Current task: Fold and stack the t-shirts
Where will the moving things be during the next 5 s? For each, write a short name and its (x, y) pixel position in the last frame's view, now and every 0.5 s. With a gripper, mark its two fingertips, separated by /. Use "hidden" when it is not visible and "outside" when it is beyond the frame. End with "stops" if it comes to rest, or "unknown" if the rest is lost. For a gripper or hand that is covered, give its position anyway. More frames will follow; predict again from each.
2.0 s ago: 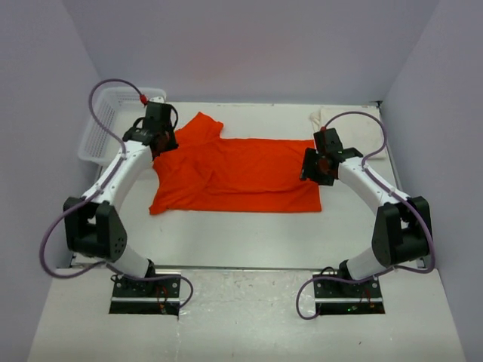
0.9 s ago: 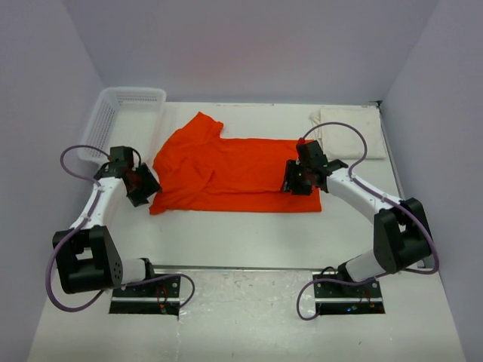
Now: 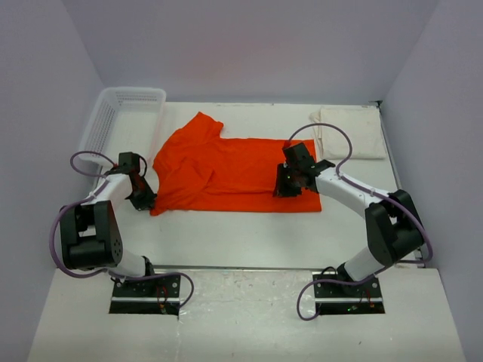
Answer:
orange t-shirt: (229, 172) (229, 172) (229, 172) (229, 172) (230, 173) (230, 173) (229, 173) (229, 173) (226, 177) (224, 198) (222, 212)
robot's left gripper: (153, 208)/(153, 208) (152, 207)/(152, 207) (149, 201)/(149, 201) (145, 205)/(145, 205) (141, 198)/(141, 198) (160, 178)/(160, 178) (180, 181)/(180, 181) (177, 187)/(177, 187) (175, 193)/(175, 193) (169, 213)/(169, 213) (163, 224)/(163, 224)
robot's right gripper: (274, 195)/(278, 195) (263, 201)/(263, 201) (263, 201)/(263, 201) (266, 202)/(266, 202) (269, 203)/(269, 203) (269, 181)/(281, 181) (276, 192)/(276, 192) (276, 199)/(276, 199) (271, 202)/(271, 202) (274, 223)/(274, 223) (270, 246)/(270, 246)

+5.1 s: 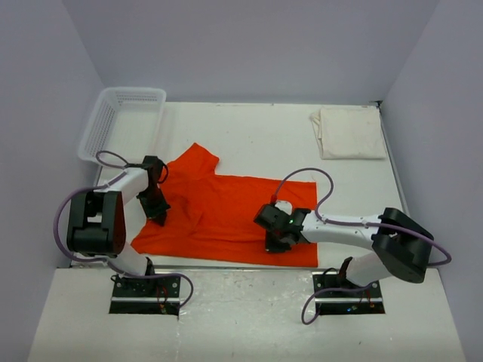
robot's left gripper: (162, 225)/(162, 225) (159, 224)/(159, 224) (175, 145)/(177, 144) (188, 122)/(191, 121) (201, 127)/(204, 126) (200, 120)/(204, 119) (199, 129)/(203, 128) (192, 142)/(201, 141) (194, 145)/(203, 145) (197, 148)/(204, 148) (198, 147)/(198, 147)
robot's right gripper: (269, 251)/(269, 251) (280, 251)/(280, 251) (291, 169)/(313, 176) (306, 171)/(324, 177) (310, 188)/(323, 192) (311, 185)/(317, 187) (315, 184)/(315, 184) (313, 179)/(313, 179) stops

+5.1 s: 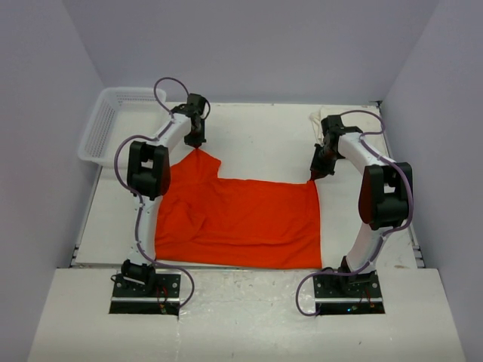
orange t-shirt: (225, 218) (225, 198) (225, 192) (224, 191) (224, 196) (224, 200) (225, 203) (226, 204) stops
robot's left gripper: (198, 147)/(198, 147) (188, 120)/(188, 120) (184, 115)/(184, 115) (178, 138)/(178, 138) (167, 145)/(167, 145) (162, 154)/(162, 154) (160, 166)/(160, 166) (157, 172)/(157, 172) (157, 179)/(157, 179) (158, 182)/(158, 182) (158, 185)/(158, 185)
robot's right gripper: (312, 179)/(312, 179) (313, 163)/(313, 163) (313, 157)/(313, 157) (317, 165)/(317, 165) (319, 174)/(319, 174) (320, 177)/(320, 177) (319, 183)/(319, 183) (318, 193)/(318, 193) (318, 196)/(318, 196) (317, 199)/(317, 199) (318, 205)/(318, 205)

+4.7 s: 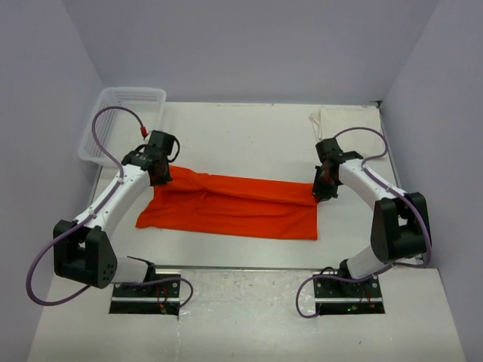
robot's left gripper: (157, 181)/(157, 181) (159, 185)/(159, 185) (159, 187)/(159, 187) (160, 188)/(160, 188) (146, 199)/(173, 193) (167, 175)/(167, 175) (177, 166)/(177, 166) (174, 173)/(174, 173) (169, 180)/(169, 180) (166, 178)/(166, 178) (173, 160)/(180, 158)
robot's right gripper: (317, 201)/(317, 201) (317, 206)/(317, 206) (314, 210)/(317, 211) (303, 194)/(316, 198) (266, 164)/(279, 165) (238, 158)/(238, 158) (215, 171)/(215, 171) (229, 183)/(229, 183) (245, 192)/(245, 192) (256, 186)/(256, 186) (260, 170)/(260, 170)

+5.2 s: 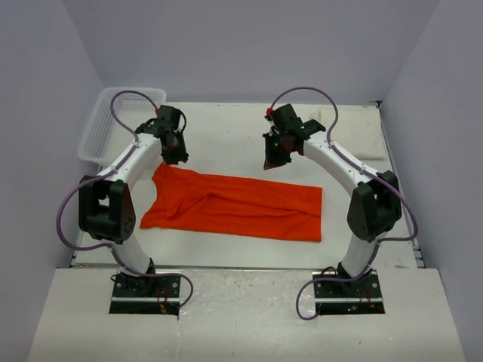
robot's left gripper: (179, 163)/(185, 161) (194, 187)/(198, 186) (193, 185)/(197, 184) (195, 185)/(195, 185) (195, 196)/(195, 196) (200, 185)/(200, 185) (193, 186)/(193, 186) (193, 208)/(193, 208) (206, 216)/(206, 216) (197, 177)/(197, 177) (192, 184)/(192, 184)
robot's right gripper: (265, 167)/(265, 167) (278, 175)/(278, 175) (281, 178)/(281, 178) (282, 182)/(282, 182) (282, 182)/(282, 182) (281, 184)/(281, 184) (284, 187)/(284, 187) (283, 187)/(283, 187) (282, 187)/(282, 187) (281, 191)/(281, 191) (280, 197)/(280, 197)

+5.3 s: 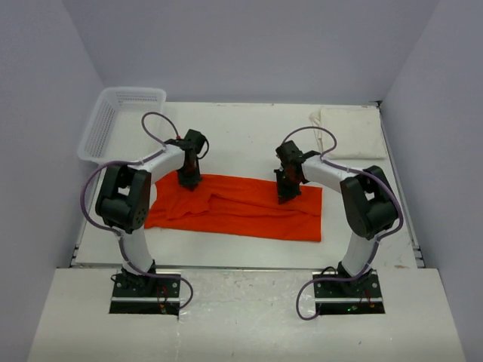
orange t-shirt: (229, 207) (234, 201) (241, 194) (237, 187) (234, 183) stops
robot's left gripper: (192, 189)/(192, 189) (199, 177)/(199, 177) (221, 150)/(221, 150) (245, 142)/(245, 142) (239, 136)/(239, 136) (205, 95)/(222, 93) (197, 197)/(210, 195) (197, 218)/(210, 215) (197, 217)/(209, 214) (194, 219)/(207, 216) (191, 224)/(207, 220)
robot's right gripper: (280, 202)/(280, 202) (277, 204)/(277, 204) (262, 215)/(262, 215) (242, 215)/(242, 215) (240, 211)/(240, 211) (249, 186)/(272, 182) (261, 236)/(278, 235) (258, 243)/(270, 245) (253, 248)/(263, 250) (254, 247)/(261, 248) (255, 247)/(258, 247)

